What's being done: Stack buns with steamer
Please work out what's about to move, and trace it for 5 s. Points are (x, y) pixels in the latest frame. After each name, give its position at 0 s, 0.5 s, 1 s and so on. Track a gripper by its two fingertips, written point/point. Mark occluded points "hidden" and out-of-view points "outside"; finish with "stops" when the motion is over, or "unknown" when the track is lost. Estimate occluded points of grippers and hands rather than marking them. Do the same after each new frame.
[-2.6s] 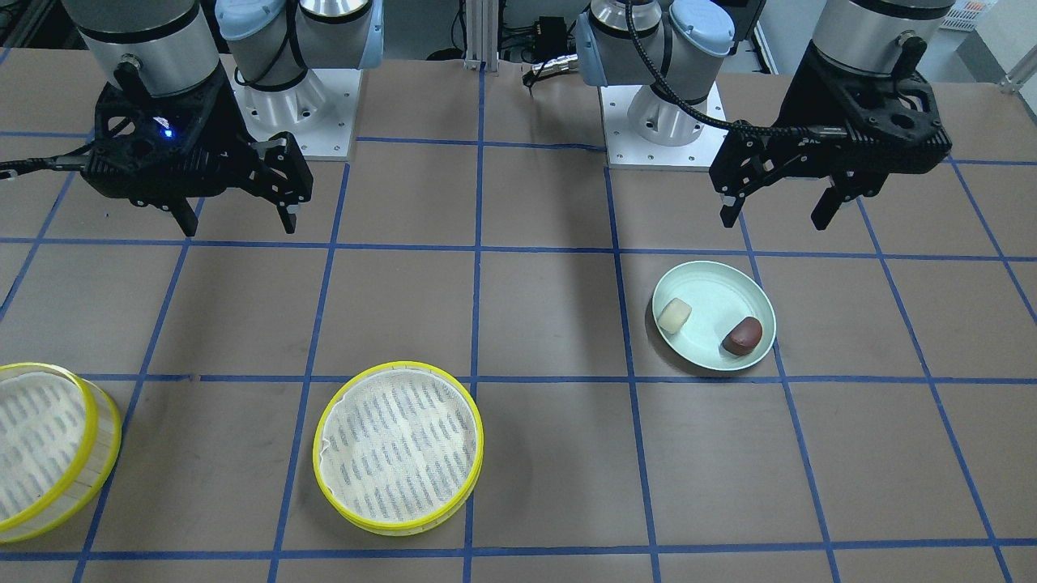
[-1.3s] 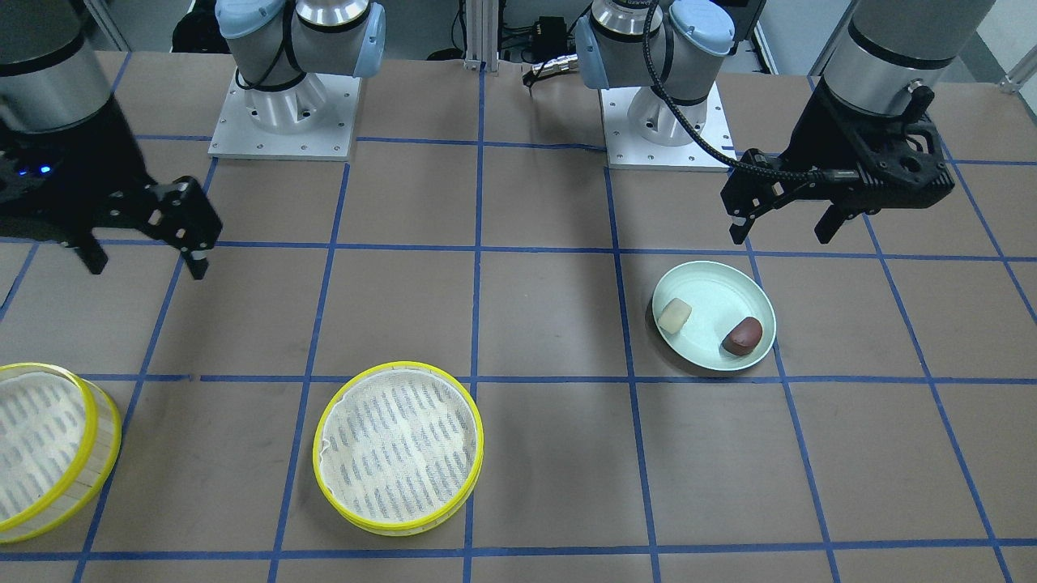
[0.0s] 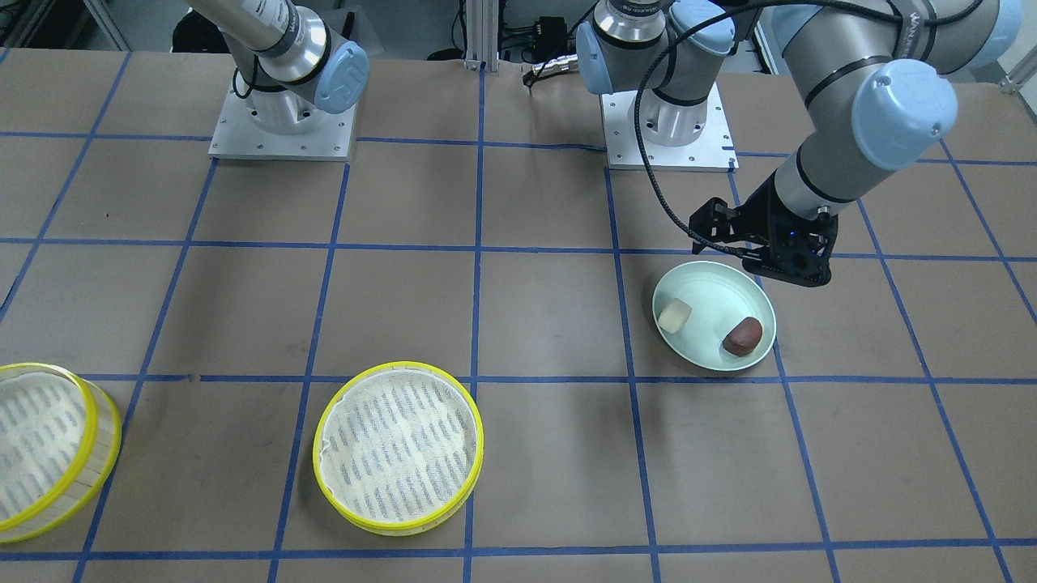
white bun: (674, 316) (674, 316) (674, 317) (677, 320) (698, 326) (671, 343) (582, 375) (506, 403) hidden hidden hidden
yellow-rimmed steamer tray: (29, 450) (29, 450) (28, 450) (27, 448) (23, 436) (25, 427) (33, 421) (44, 417) (69, 419) (94, 422) (149, 422)
robot's left gripper: (755, 268)/(695, 253) (724, 289)/(675, 269) (711, 316)/(666, 295) (690, 326)/(659, 311) (695, 332)/(686, 328) (712, 342)/(705, 342) (611, 375)/(606, 376) (493, 409)/(488, 410) (443, 425)/(438, 426) (441, 423)/(420, 426) (459, 417)/(402, 427)
robot's right gripper: outside outside outside outside outside outside outside outside outside outside (7, 409)/outside

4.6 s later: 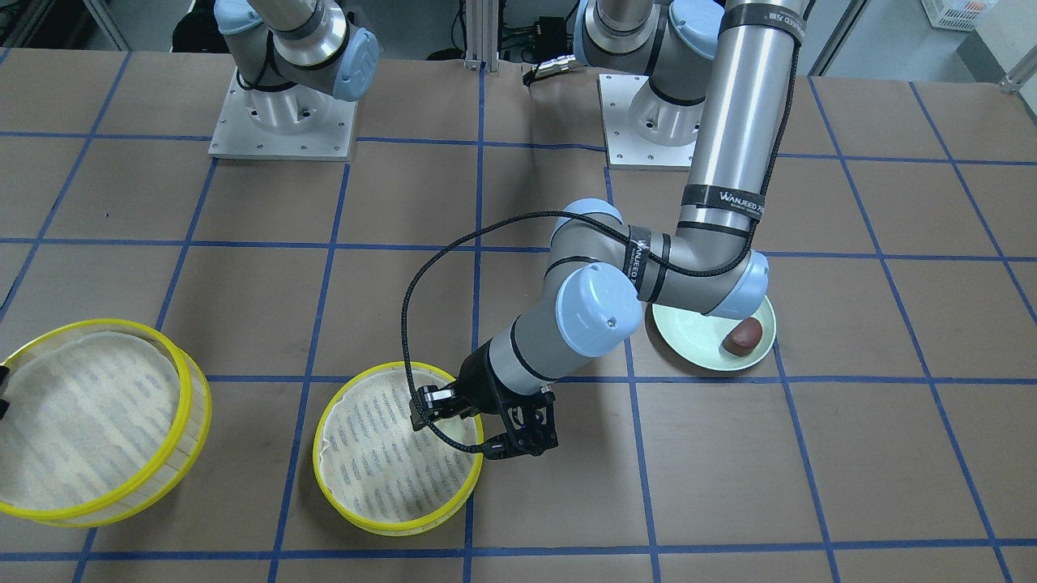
brown bun: (742, 335) hidden hidden hidden hidden hidden (742, 338) (741, 341) (745, 345) (753, 357) (730, 370)
yellow-rimmed steamer tray: (97, 423) (157, 422) (218, 422) (275, 422) (320, 425) (365, 428) (396, 432) stops
robot's left gripper: (445, 422)/(416, 427) (459, 417)/(401, 428) (502, 428)/(441, 437) (687, 413)/(624, 421) (773, 350)/(713, 353) (777, 333)/(722, 321) (774, 341)/(723, 324) (764, 343)/(722, 329) (753, 343)/(742, 339) (775, 358)/(766, 356) (749, 358)/(742, 358)
robot's right gripper: outside (9, 409)/(1, 409) (74, 406)/(67, 405) (206, 396)/(199, 395) (287, 401)/(280, 399) (324, 396)/(318, 394) (323, 405)/(316, 403) stops

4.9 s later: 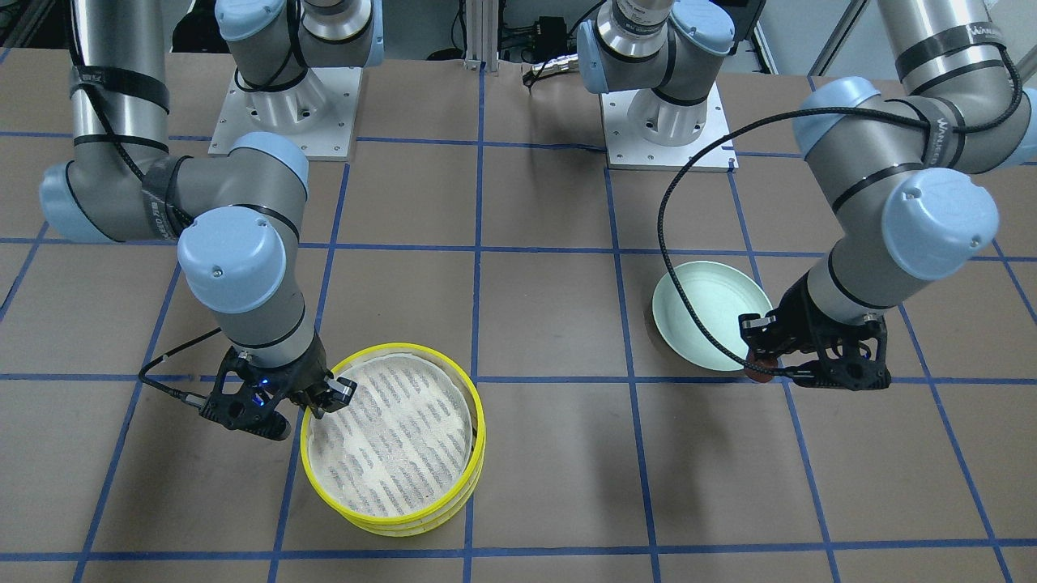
brown bun: (758, 366) (660, 382) (563, 397) (495, 413) (439, 430) (395, 443) (374, 450) stops
robot's left gripper: (763, 359)/(757, 359) (688, 373)/(681, 374) (569, 397)/(563, 399) (480, 402)/(474, 405) (445, 416)/(440, 420) (462, 398)/(421, 427) (556, 403)/(501, 426) (704, 366)/(639, 379) (797, 284)/(723, 287) (795, 209)/(719, 209) (793, 205)/(717, 205)
robot's right gripper: (321, 410)/(315, 408) (322, 408)/(316, 406) (333, 405)/(290, 393) (331, 329)/(260, 314) (316, 242)/(236, 232) (292, 215)/(203, 209) (299, 212)/(209, 209) (303, 204)/(214, 207) (298, 200)/(208, 209) (304, 199)/(213, 210) (313, 198)/(225, 208)

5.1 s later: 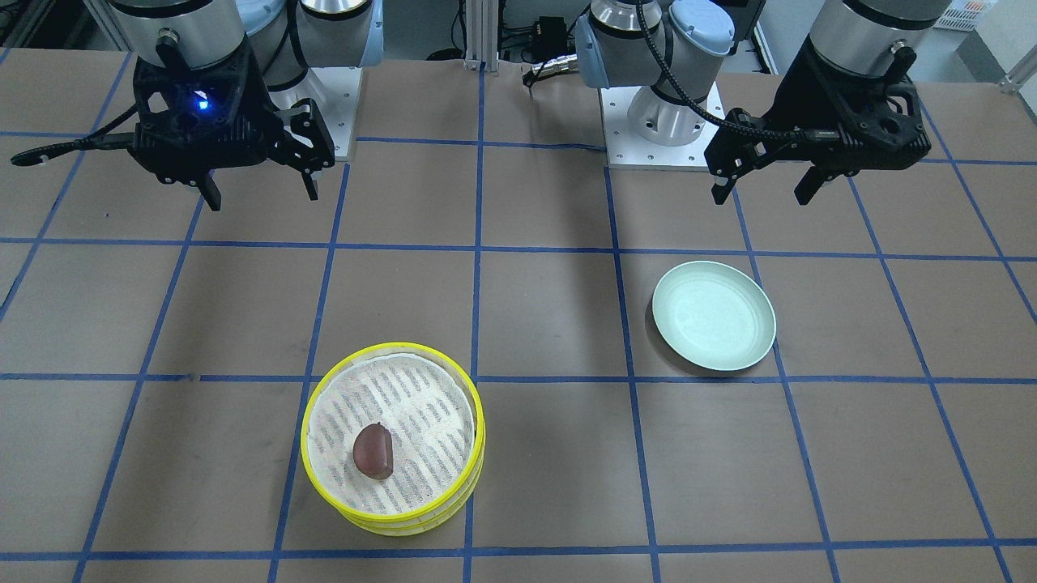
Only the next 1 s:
robot's left gripper: (795, 206)/(719, 206) (809, 205)/(733, 207) (815, 216)/(739, 220)

